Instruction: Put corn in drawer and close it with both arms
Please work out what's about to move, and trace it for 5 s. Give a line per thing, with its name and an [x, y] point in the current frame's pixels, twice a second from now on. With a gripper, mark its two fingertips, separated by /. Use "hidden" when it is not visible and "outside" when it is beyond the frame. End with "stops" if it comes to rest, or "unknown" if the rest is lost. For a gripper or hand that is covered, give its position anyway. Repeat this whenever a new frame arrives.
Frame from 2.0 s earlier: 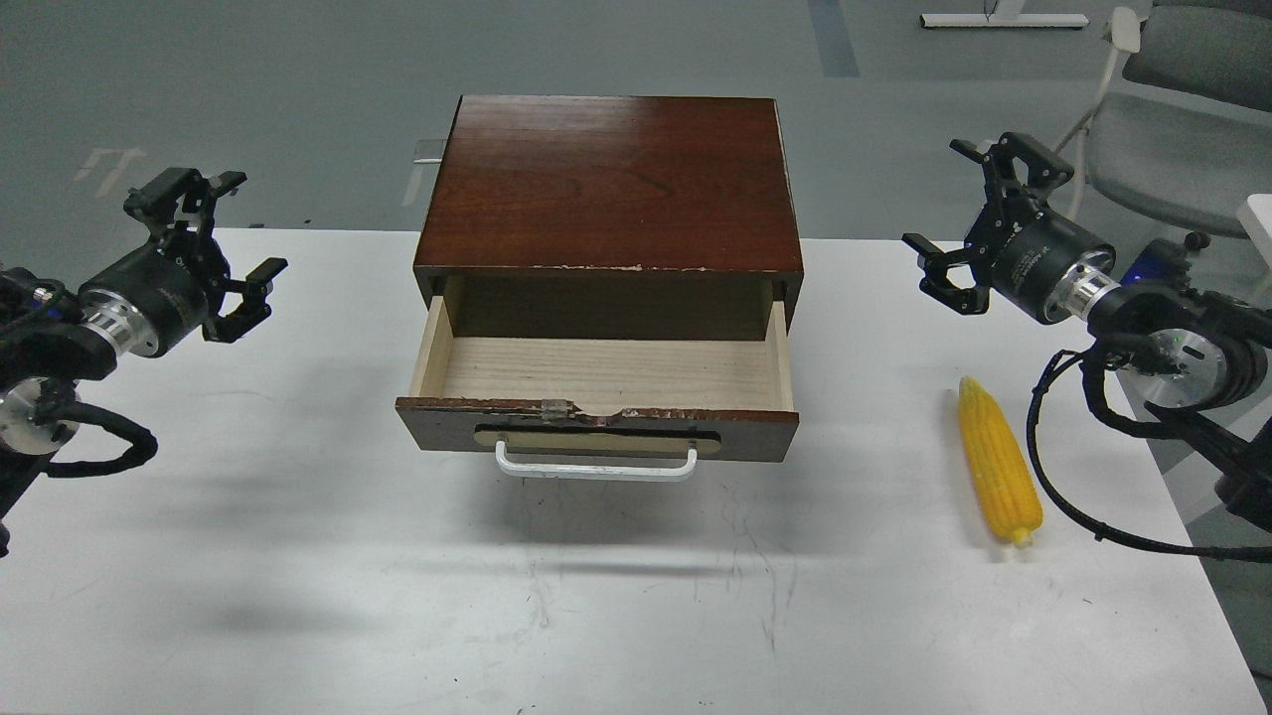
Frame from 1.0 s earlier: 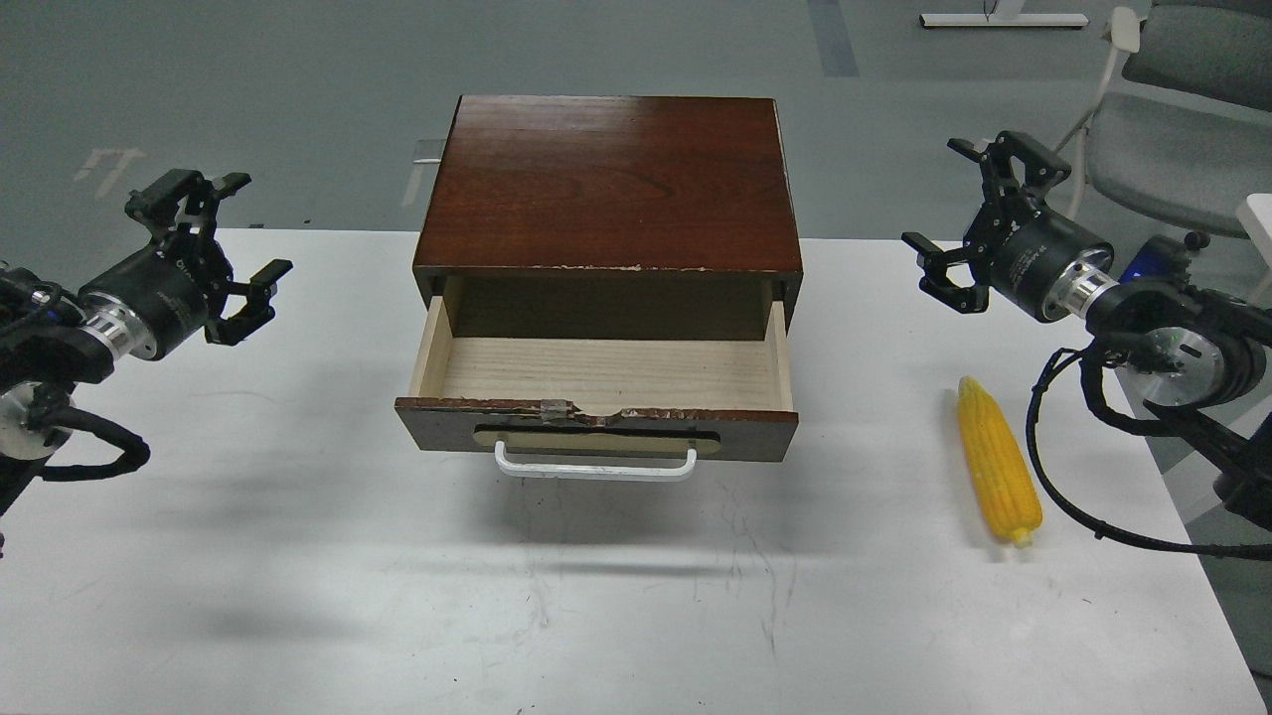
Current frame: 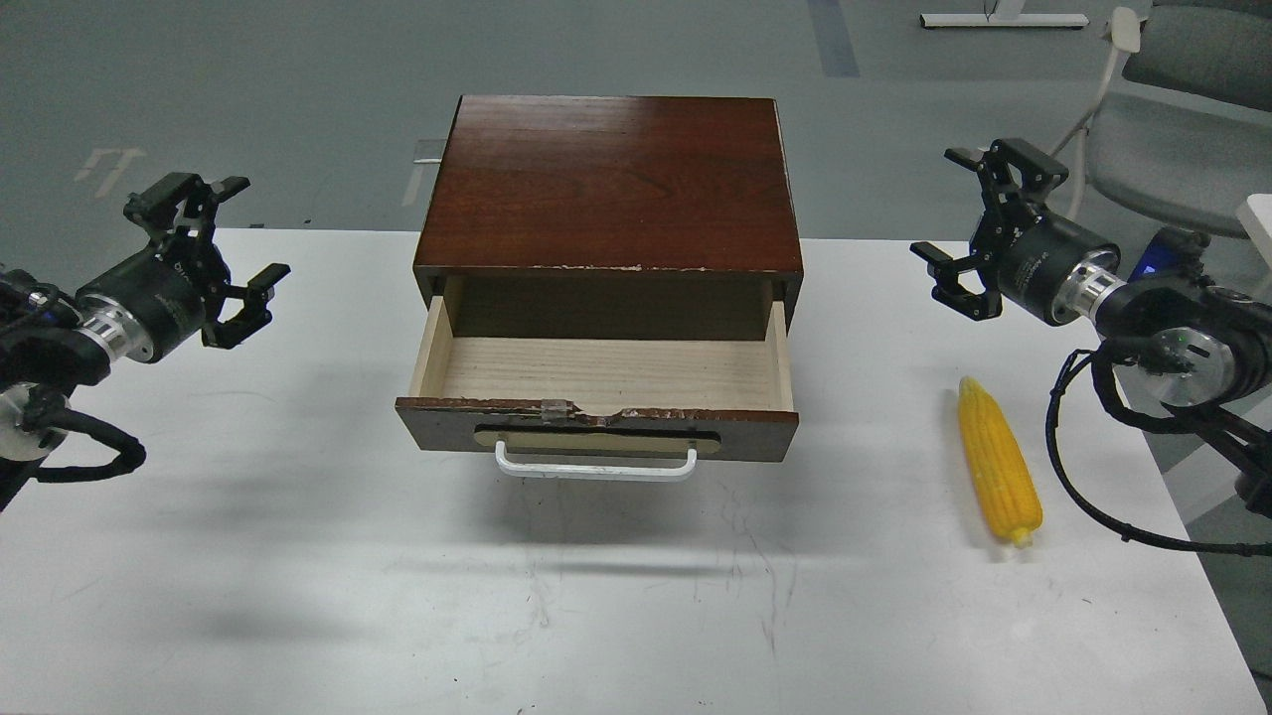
yellow corn cob: [998, 461] [998, 461] [998, 461] [977, 370] [949, 245] [920, 120] [701, 241] [603, 313] [616, 354] stops
robot's left gripper: [232, 172]/[274, 251] [239, 175]/[281, 254] [250, 184]/[292, 262] [242, 194]/[285, 271] [239, 195]/[282, 272] [240, 188]/[282, 266] [200, 179]/[244, 258] [190, 184]/[234, 263] [177, 186]/[221, 265] [106, 133]/[125, 206] [125, 49]/[136, 124]
robot's right gripper: [953, 158]/[919, 244] [1000, 293]/[1052, 336] [987, 412]/[1056, 424] [970, 441]/[1011, 443] [966, 425]/[966, 425] [898, 109]/[899, 108] [596, 232]/[600, 224] [585, 357]/[613, 282] [581, 340]/[620, 261] outside/[690, 20] [968, 36]/[941, 131]

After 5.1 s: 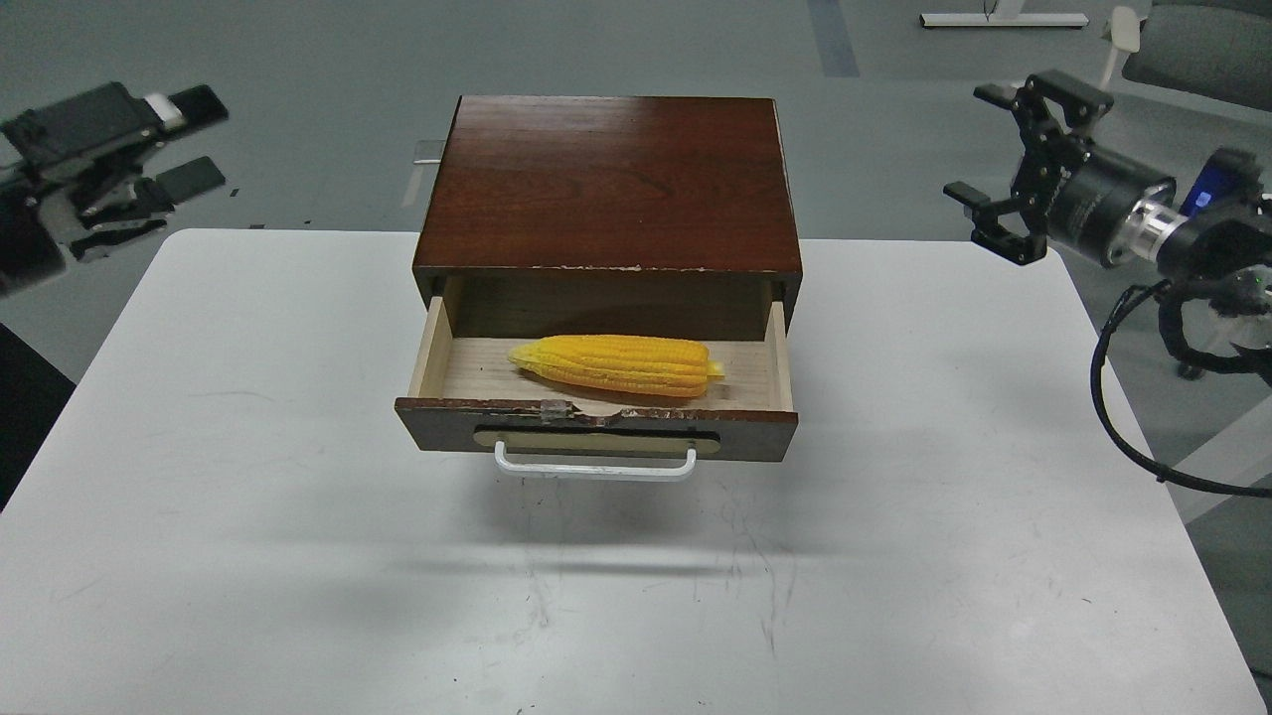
robot's left gripper: [199, 81]/[203, 145] [473, 276]/[473, 276] [511, 308]/[511, 308] [525, 433]/[525, 433] [556, 539]/[556, 539] [587, 525]/[587, 525] [597, 485]/[597, 485] [594, 471]/[594, 471] [592, 481]/[592, 481] [586, 467]/[585, 467] [596, 457]/[594, 459]
robot's right gripper: [982, 85]/[952, 174] [1005, 197]/[977, 275] [1008, 234]/[984, 309] [1017, 257]/[996, 331] [1026, 267]/[1006, 340] [1022, 278]/[1002, 350] [1017, 288]/[997, 359] stops

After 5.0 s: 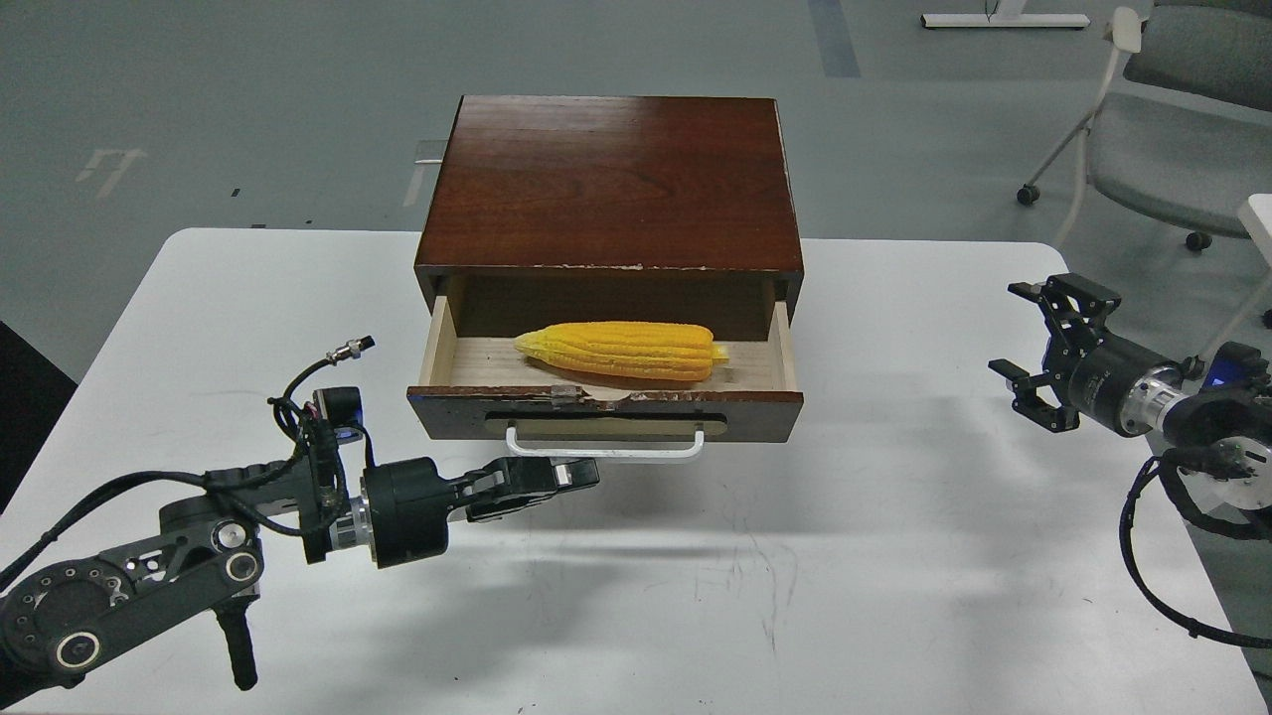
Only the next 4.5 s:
yellow corn cob: [622, 350] [621, 330] [618, 315] [619, 298] [620, 286] hidden hidden hidden hidden hidden
wooden drawer with white handle: [606, 365] [605, 345] [604, 331] [604, 316] [605, 304] [606, 293] [606, 282] stops
robot's left gripper: [596, 457]/[595, 458] [599, 429]/[596, 432] [610, 414]/[608, 417] [623, 397]/[620, 401] [618, 369]/[614, 373] [625, 350]/[620, 355] [633, 331]/[628, 336] [633, 359]/[621, 375] outside/[409, 3] [230, 154]/[269, 230]
robot's right gripper: [1018, 290]/[998, 360] [1018, 296]/[998, 365] [1018, 296]/[998, 365] [1017, 292]/[996, 362] [1017, 289]/[996, 359] [1019, 289]/[998, 358] [1020, 288]/[998, 358] [1019, 287]/[998, 357] [1035, 210]/[1001, 279] [991, 153]/[941, 218]

